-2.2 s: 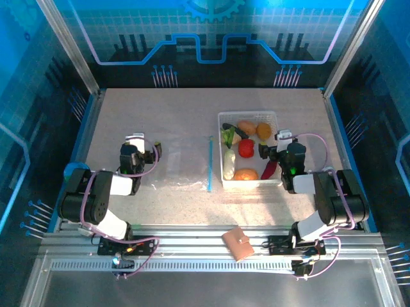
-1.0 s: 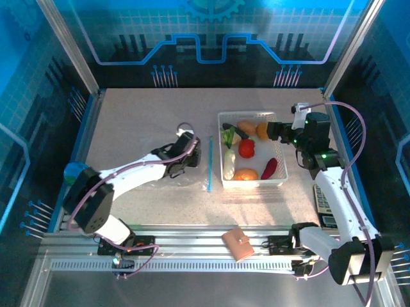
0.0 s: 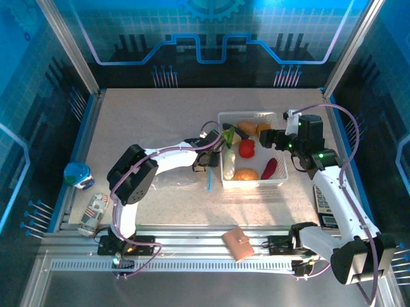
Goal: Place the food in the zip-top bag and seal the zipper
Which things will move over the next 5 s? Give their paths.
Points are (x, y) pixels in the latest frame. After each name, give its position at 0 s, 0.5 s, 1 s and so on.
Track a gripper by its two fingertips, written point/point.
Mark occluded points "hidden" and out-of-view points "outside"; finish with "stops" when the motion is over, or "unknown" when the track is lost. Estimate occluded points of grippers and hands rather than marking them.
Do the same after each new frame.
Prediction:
clear zip-top bag with blue zipper: (177, 163) (177, 163) (176, 161) (176, 157) (180, 156) (183, 156) (189, 153) (193, 154) stops
robot's left gripper: (202, 159)/(213, 160) (205, 161)/(210, 162) (207, 161)/(208, 161) (205, 148)/(205, 148) (209, 150)/(209, 150) (207, 149)/(207, 149) (194, 143)/(194, 143) (176, 138)/(176, 138) (192, 145)/(192, 145) (199, 144)/(199, 144) (200, 143)/(200, 143)
robot's right gripper: (263, 133)/(283, 133) (263, 133)/(283, 133) (263, 133)/(283, 132) (240, 144)/(250, 143) (211, 159)/(218, 159) (210, 157)/(215, 156) (218, 149)/(220, 149) (230, 141)/(232, 141) (227, 147)/(231, 146) (223, 144)/(236, 141) (233, 137)/(250, 136)

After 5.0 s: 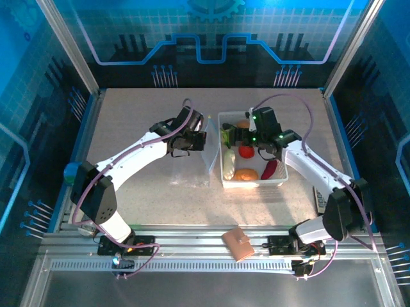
red bell pepper: (247, 148) (247, 148) (247, 148) (245, 145) (232, 136) (220, 136) (218, 141) (220, 143) (221, 145) (219, 149) (217, 152)
robot's left gripper: (200, 143)/(200, 143) (200, 143)/(201, 143) (200, 143)/(201, 143) (201, 143)/(201, 143) (204, 142)/(204, 142) (206, 140)/(206, 140) (205, 140)/(206, 140) (208, 139)/(208, 139) (208, 138)/(209, 138) (209, 138)/(209, 138) (209, 143)/(209, 143)
robot's right gripper: (233, 137)/(251, 136) (237, 149)/(257, 150) (238, 148)/(256, 150) (245, 146)/(255, 147) (229, 134)/(238, 134) (214, 136)/(221, 136) (215, 141)/(222, 142) (214, 146)/(223, 145) (216, 148)/(227, 144) (210, 153)/(223, 147) (210, 157)/(221, 150)

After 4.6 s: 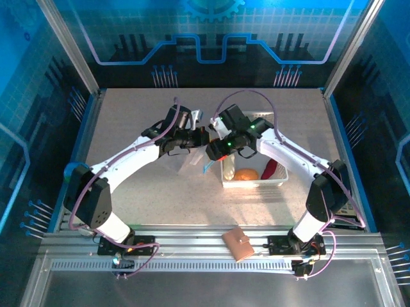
clear zip-top bag with blue zipper: (186, 151) (185, 152) (187, 154) (188, 156) (188, 158) (188, 160) (186, 163) (187, 164) (187, 164) (187, 163) (190, 160)
red bell pepper: (218, 150) (217, 152) (221, 150) (222, 150) (223, 151) (220, 150) (209, 153) (196, 160) (196, 160) (197, 159) (199, 157)
robot's right gripper: (210, 154)/(223, 147) (210, 156)/(221, 150) (213, 155)/(224, 149) (216, 153)/(228, 147) (214, 153)/(229, 146) (213, 154)/(230, 146) (211, 149)/(228, 141) (226, 146)/(237, 145) (223, 149)/(230, 150) (223, 149)/(227, 150) (223, 129)/(223, 129)

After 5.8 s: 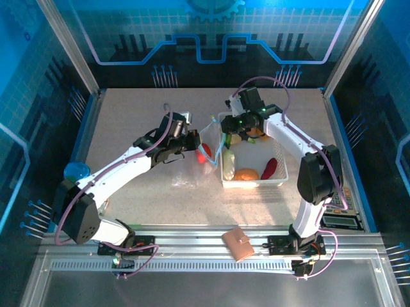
white radish with green leaves: (229, 155) (229, 155) (229, 155) (229, 155) (231, 148) (238, 125) (220, 117) (209, 127) (213, 146) (212, 155) (206, 160)
robot's right gripper: (222, 129)/(224, 129) (226, 124)/(238, 122) (229, 155)/(242, 154) (225, 157)/(237, 157) (230, 152)/(236, 151) (241, 125)/(248, 125) (217, 120)/(225, 119) (209, 131)/(216, 129) (212, 148)/(219, 146) (211, 152)/(217, 150) (210, 147)/(222, 142)

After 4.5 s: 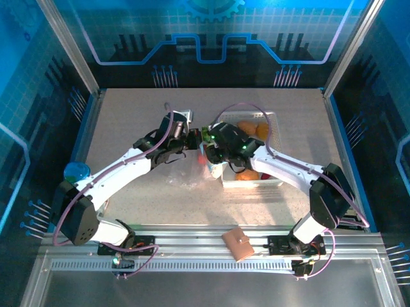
white radish with green leaves: (212, 155) (206, 160) stops
pale yellow pear: hidden hidden (231, 138) (231, 138) (232, 137) (231, 140) (236, 148) (235, 148) (234, 149) (233, 146) (232, 130)
robot's right gripper: (211, 152)/(218, 150) (210, 147)/(222, 141) (241, 135)/(255, 133) (233, 139)/(250, 137) (224, 136)/(239, 134) (226, 141)/(237, 140) (231, 150)/(243, 149) (229, 145)/(246, 144) (226, 147)/(242, 146) (232, 146)/(242, 146) (236, 126)/(247, 125)

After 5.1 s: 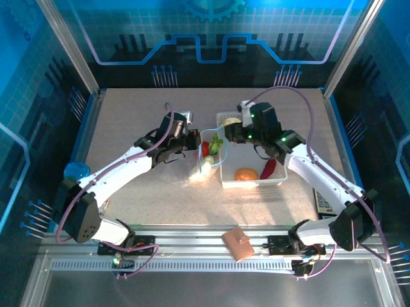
pale yellow pear: (232, 127) (213, 143) (212, 148) (209, 154) (204, 164) (204, 170) stops
orange-brown bread roll: (246, 175) (246, 175) (246, 175) (246, 175) (246, 175) (246, 175) (246, 175) (246, 175) (245, 169) (242, 155) (242, 152)
robot's right gripper: (228, 129)/(239, 126) (209, 145)/(219, 141) (208, 156)/(220, 151) (206, 154)/(222, 148) (231, 134)/(249, 130) (247, 158)/(264, 156) (241, 175)/(260, 174) (236, 178)/(256, 177) (238, 172)/(254, 172) (236, 150)/(249, 150) (232, 151)/(249, 151)

